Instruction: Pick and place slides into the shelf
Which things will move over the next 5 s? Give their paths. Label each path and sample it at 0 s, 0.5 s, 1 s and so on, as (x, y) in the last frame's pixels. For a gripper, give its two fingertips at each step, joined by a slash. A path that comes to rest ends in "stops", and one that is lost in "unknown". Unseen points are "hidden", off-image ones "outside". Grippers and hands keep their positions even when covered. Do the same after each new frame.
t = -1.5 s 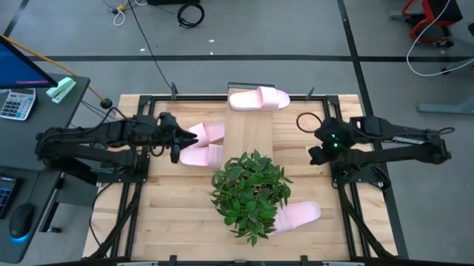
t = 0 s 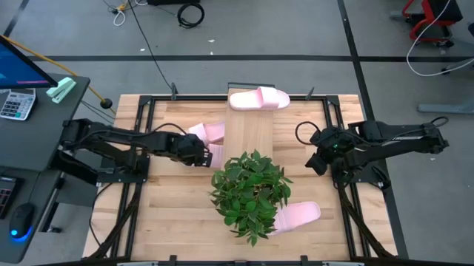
pink slide sandal: (205, 156) (205, 156) (205, 156) (205, 156) (205, 156) (200, 154) (193, 150) (190, 135) (197, 113) (211, 106) (227, 103)
pink slide sandal: (212, 133) (212, 133) (212, 133) (212, 133) (212, 133) (209, 133) (205, 132) (202, 131) stops
robot's left gripper: (201, 162)/(205, 162) (199, 160)/(204, 160) (195, 153)/(204, 154) (202, 152)/(212, 153) (210, 154)/(220, 155) (213, 155)/(217, 155) (203, 153)/(204, 153) (195, 135)/(196, 135) (199, 110)/(199, 110) (213, 101)/(214, 100) (228, 100)/(228, 100)
robot's right gripper: (305, 167)/(307, 164) (306, 169)/(308, 166) (305, 166)/(307, 164) (305, 166)/(307, 164) (305, 166)/(307, 164) (304, 165)/(307, 163) (304, 165)/(307, 163) (304, 164)/(307, 162) (302, 164)/(305, 162) (299, 163)/(301, 161) (299, 136)/(301, 134)

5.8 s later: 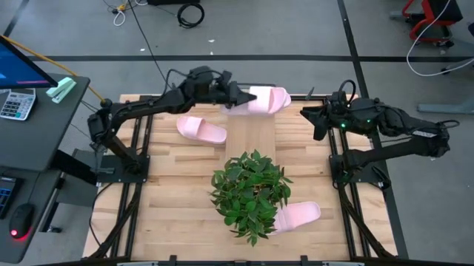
pink slide sandal: (253, 101) (261, 108) (263, 112) (265, 113) (267, 115) (266, 119) stops
robot's left gripper: (255, 97)/(256, 97) (265, 105)/(265, 105) (267, 107)/(267, 107) (270, 108)/(270, 107) (272, 110)/(272, 110) (272, 114)/(272, 114) (270, 113)/(271, 113) (269, 115)/(270, 115) stops

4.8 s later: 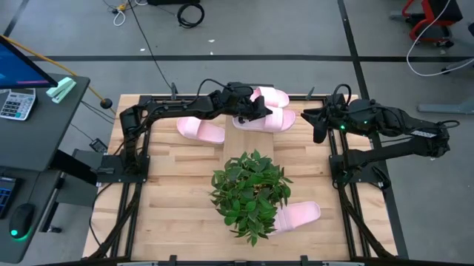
robot's left gripper: (267, 115)/(271, 113) (267, 116)/(270, 115) (268, 117)/(268, 117) (267, 116)/(267, 116) (266, 115)/(267, 115) (263, 112)/(263, 111) (261, 112)/(261, 112) (259, 112)/(264, 111) (255, 113)/(261, 111) (237, 101)/(243, 101) (210, 95)/(216, 96)

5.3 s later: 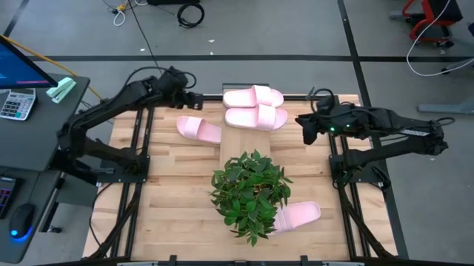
robot's left gripper: (193, 100)/(198, 101) (188, 116)/(191, 116) (177, 116)/(181, 116) (179, 115)/(184, 116) (180, 120)/(185, 121) (182, 118)/(188, 119) (186, 114)/(192, 115) stops
robot's right gripper: (295, 119)/(298, 117) (291, 120)/(294, 118) (291, 120)/(294, 119) (289, 121)/(293, 119) (289, 120)/(293, 119) (298, 153)/(302, 152) (303, 177)/(306, 177) (297, 201)/(301, 200) (294, 203)/(298, 203) (291, 212)/(296, 212) (292, 213)/(296, 213)

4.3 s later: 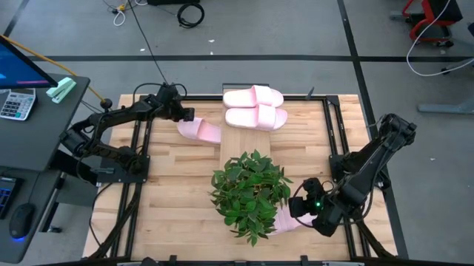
pink slide sandal: (292, 218) (292, 218) (292, 218) (292, 218) (292, 218) (297, 216) (307, 197) (314, 156) (310, 125) (287, 118) (260, 121)
robot's left gripper: (189, 116)/(194, 116) (189, 116)/(194, 117) (189, 116)/(194, 116) (189, 117)/(194, 117) (189, 117)/(195, 117) (189, 117)/(195, 117) (189, 117)/(195, 117) (190, 115)/(195, 115) (194, 111)/(198, 111) (195, 92)/(198, 93) (191, 86)/(194, 88)
robot's right gripper: (291, 207)/(295, 207) (292, 213)/(296, 213) (292, 215)/(296, 214) (289, 216)/(294, 215) (283, 217)/(289, 217) (286, 217)/(287, 217) (307, 196)/(308, 196) (319, 153)/(319, 153) (314, 120)/(315, 120) (285, 108)/(285, 108) (253, 114)/(254, 114)

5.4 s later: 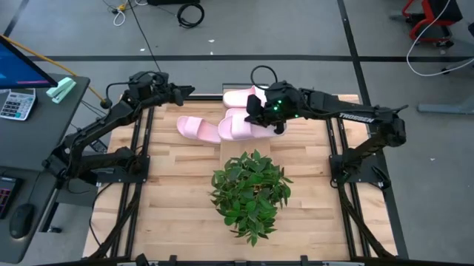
pink slide sandal: (253, 127) (248, 129) (240, 130) (237, 134) (238, 137) (237, 136) (236, 137) (234, 140) (237, 139) stops
robot's right gripper: (245, 120)/(245, 120) (242, 123)/(242, 123) (231, 123)/(231, 124) (229, 128)/(229, 128) (231, 130)/(231, 131) (230, 129)/(231, 129) (228, 129)/(228, 130) (227, 132)/(227, 132) (229, 131)/(229, 131) stops

